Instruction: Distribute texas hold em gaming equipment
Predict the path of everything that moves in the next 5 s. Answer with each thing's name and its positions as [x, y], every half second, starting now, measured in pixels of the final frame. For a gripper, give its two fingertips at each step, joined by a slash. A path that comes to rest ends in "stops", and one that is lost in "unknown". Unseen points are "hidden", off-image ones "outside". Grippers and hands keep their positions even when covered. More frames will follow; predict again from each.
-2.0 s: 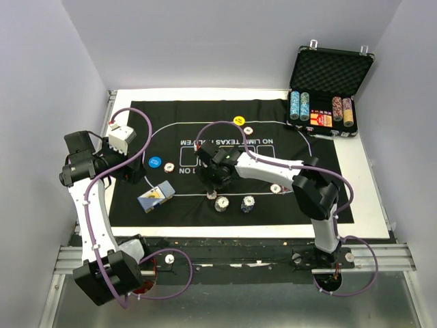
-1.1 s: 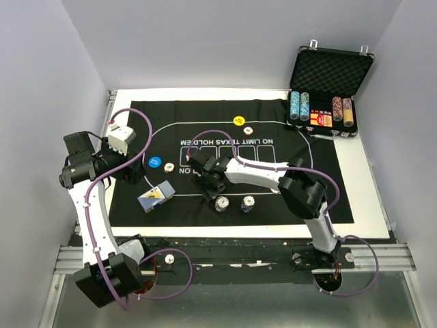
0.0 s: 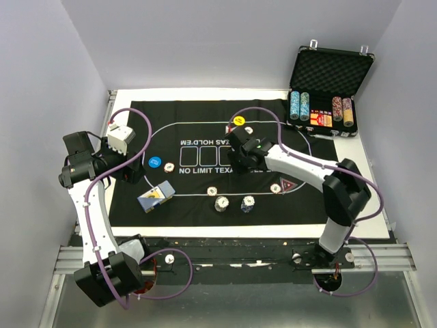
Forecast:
red and white poker chips: [212, 191] [212, 191] [213, 192] [220, 191] [242, 189] hidden [253, 185] [255, 186] [265, 190] [270, 193] [270, 193]
robot's right gripper: [235, 173]/[245, 169] [205, 185]/[213, 179] [206, 190]/[213, 184] [213, 189]/[219, 184] [235, 188]/[241, 185] [265, 192]/[270, 190] [246, 175]/[253, 173] [247, 183]/[253, 181] [260, 189]/[267, 188] [258, 180]/[270, 179] [214, 191]/[232, 180]

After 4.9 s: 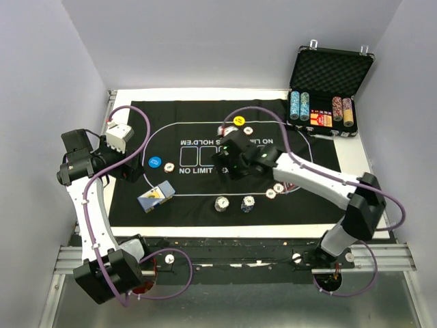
grey and white poker chips: [222, 202] [222, 202] hidden hidden hidden hidden hidden hidden hidden [181, 178] [181, 178]
robot's right gripper: [220, 179]/[240, 170] [214, 201]/[232, 189] [217, 207]/[230, 198] [218, 205]/[226, 200] [212, 194]/[220, 189] [184, 183]/[191, 177] [179, 182]/[186, 177] [172, 182]/[183, 174] [182, 176]/[195, 167] [207, 188]/[224, 176] [210, 205]/[226, 192]

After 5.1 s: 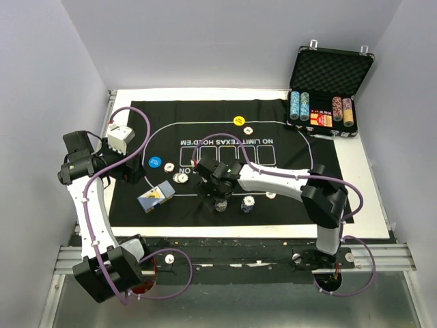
grey and white poker chips: [221, 203] hidden hidden hidden hidden hidden [234, 134] stops
robot's right gripper: [211, 207]/[226, 194] [217, 207]/[227, 199] [219, 204]/[226, 198] [224, 161]/[233, 157] [227, 137]/[236, 135] [230, 135]/[238, 133] [227, 136]/[242, 133] [210, 165]/[230, 155] [214, 206]/[231, 193] [211, 213]/[226, 202] [214, 211]/[224, 204]

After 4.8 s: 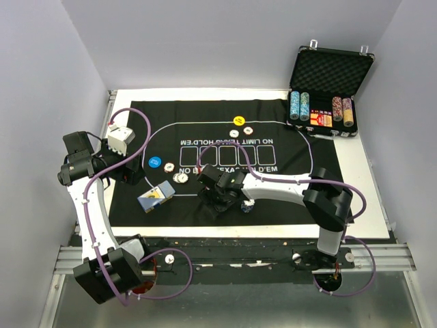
robot's right gripper: [213, 213]/[225, 203] [216, 209]/[224, 203] [218, 200]/[226, 195] [254, 165]/[264, 163] [268, 176]/[277, 175] [262, 169]/[280, 168] [236, 189]/[257, 181] [240, 203]/[259, 195] [243, 203]/[254, 199] [244, 203]/[253, 200] [231, 186]/[241, 182]

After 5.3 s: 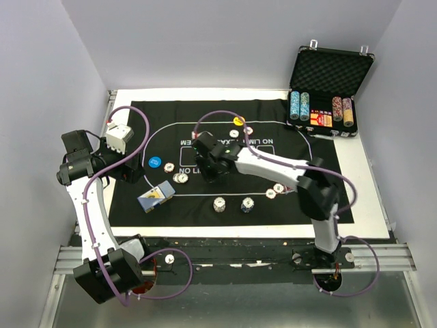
robot's right gripper: [206, 179]/[214, 175] [186, 188]/[193, 183] [183, 191]/[195, 182] [212, 184]/[230, 173] [234, 199]/[254, 189] [239, 204]/[256, 196] [241, 207]/[255, 201] [244, 206]/[253, 202] [243, 201]/[253, 197] [244, 147]/[253, 146] [240, 140]/[249, 139]

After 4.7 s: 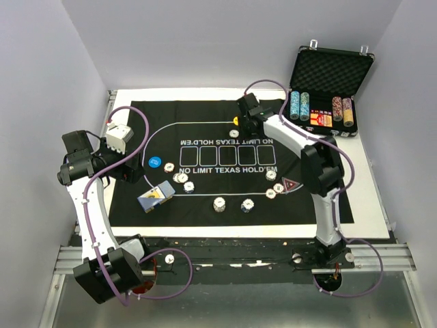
blue and white poker chips: [247, 205] [247, 205] [247, 205] [247, 205] [247, 205] hidden hidden hidden hidden [288, 169] [288, 169]
robot's left gripper: [124, 161]/[145, 170] [124, 161]/[145, 170] [124, 161]/[145, 170] [124, 162]/[145, 171] [124, 162]/[145, 171] [124, 162]/[145, 171] [124, 162]/[145, 171] [124, 162]/[145, 171] [125, 163]/[145, 172] [125, 165]/[145, 175] [135, 185]/[151, 199]
robot's right gripper: [243, 139]/[252, 138] [240, 142]/[250, 141] [242, 145]/[261, 143] [237, 190]/[257, 184] [235, 206]/[255, 200] [241, 207]/[253, 203] [244, 204]/[254, 201] [265, 175]/[275, 174] [283, 165]/[293, 167] [285, 166]/[299, 168] [284, 152]/[302, 156]

